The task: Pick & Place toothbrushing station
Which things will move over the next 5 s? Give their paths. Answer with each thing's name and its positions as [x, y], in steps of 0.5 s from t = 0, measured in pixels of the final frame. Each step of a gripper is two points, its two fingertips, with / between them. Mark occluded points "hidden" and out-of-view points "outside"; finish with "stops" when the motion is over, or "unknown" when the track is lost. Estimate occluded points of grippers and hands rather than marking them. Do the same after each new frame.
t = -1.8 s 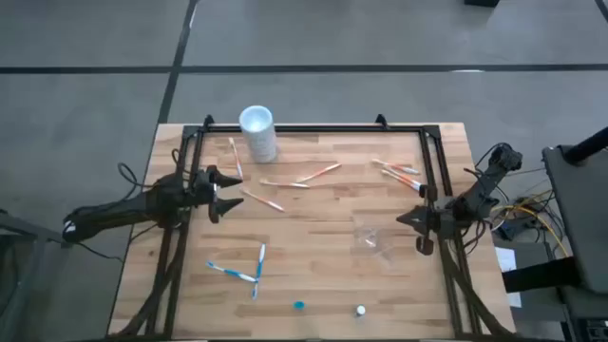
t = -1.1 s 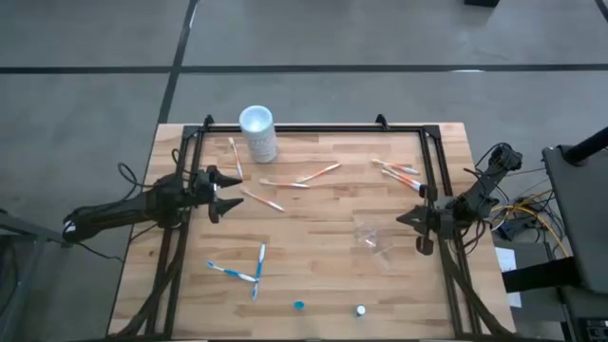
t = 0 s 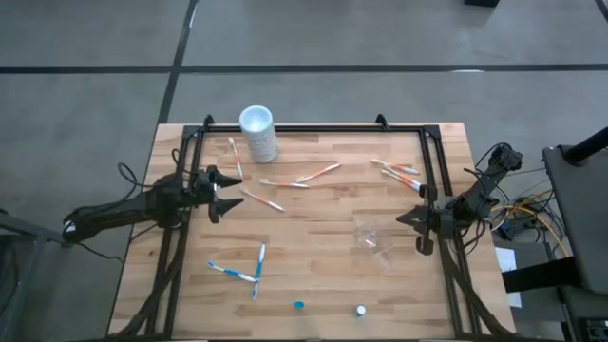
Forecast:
robot's right gripper: [397, 220]/[397, 220] [397, 220]/[397, 220] [397, 220]/[397, 220] [397, 220]/[397, 220] [395, 221]/[395, 221] [394, 221]/[394, 221] [396, 215]/[396, 215] [412, 205]/[412, 205] [435, 181]/[435, 181] [416, 193]/[416, 193] [393, 220]/[393, 220]

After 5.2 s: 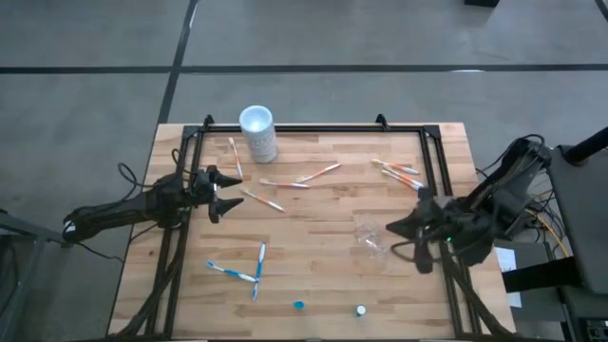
robot's right gripper: [386, 229]/[386, 229] [373, 258]/[373, 258] [369, 277]/[369, 277] [369, 292]/[369, 292] [363, 296]/[363, 295] [369, 308]/[371, 304] [368, 319]/[374, 310] [363, 307]/[371, 303] [361, 309]/[369, 305] stops

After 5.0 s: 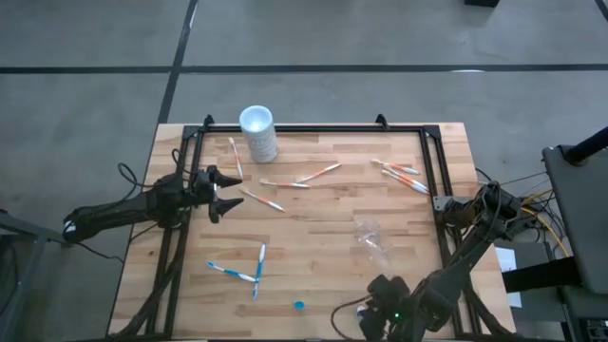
robot's right gripper: [361, 313]/[367, 304] [368, 313]/[370, 300] [371, 319]/[372, 307] [373, 312]/[373, 300] [373, 309]/[373, 297] [368, 310]/[369, 299] [367, 311]/[369, 299] [367, 316]/[368, 304] [362, 315]/[364, 303] [358, 316]/[359, 304] [357, 315]/[358, 303]

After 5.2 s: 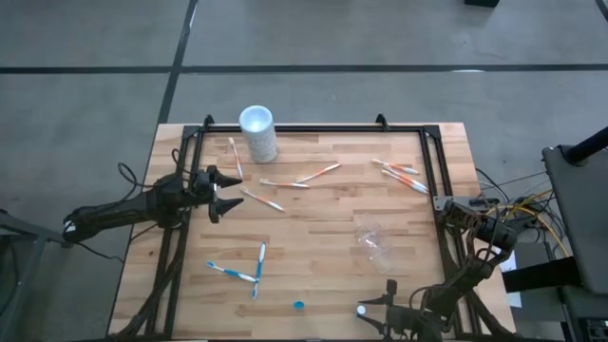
small blue toothpaste tube with white cap: [360, 312] [360, 312] [360, 312] [360, 311] [361, 307] [364, 299] [372, 273] [376, 258] [380, 244] [383, 230] [384, 229]
robot's right gripper: [357, 315]/[359, 303] [357, 315]/[358, 303] [357, 316]/[358, 304] [357, 314]/[358, 303] [357, 312]/[358, 304] [362, 298]/[364, 291] [371, 274]/[374, 266] [377, 258]/[381, 251] [377, 242]/[381, 235] [383, 229]/[386, 223] [383, 228]/[385, 221]

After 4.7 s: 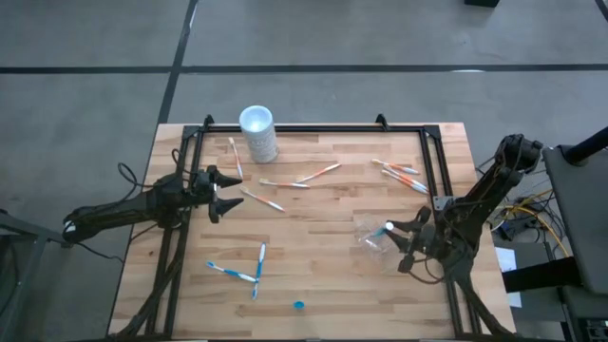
small blue toothpaste tube with white cap: [384, 229] [384, 229] [382, 232] [378, 235] [376, 238] [374, 239] stops
robot's right gripper: [384, 228]/[386, 222] [382, 227]/[384, 221] [380, 229]/[383, 223] [374, 235]/[377, 229] [372, 236]/[375, 231] [371, 238]/[374, 232] [371, 241]/[374, 235] stops

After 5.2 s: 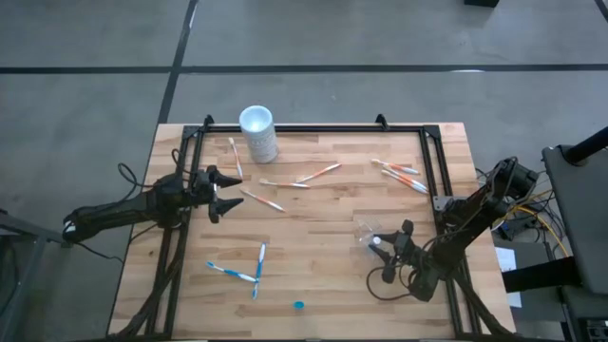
robot's right gripper: [369, 246]/[373, 236] [369, 243]/[374, 234] [370, 239]/[375, 230] [379, 226]/[383, 217] [388, 218]/[392, 207] [381, 251]/[381, 238] [364, 261]/[365, 248] [359, 251]/[362, 239] [370, 250]/[370, 237] [374, 236]/[373, 224] [375, 234]/[374, 222]

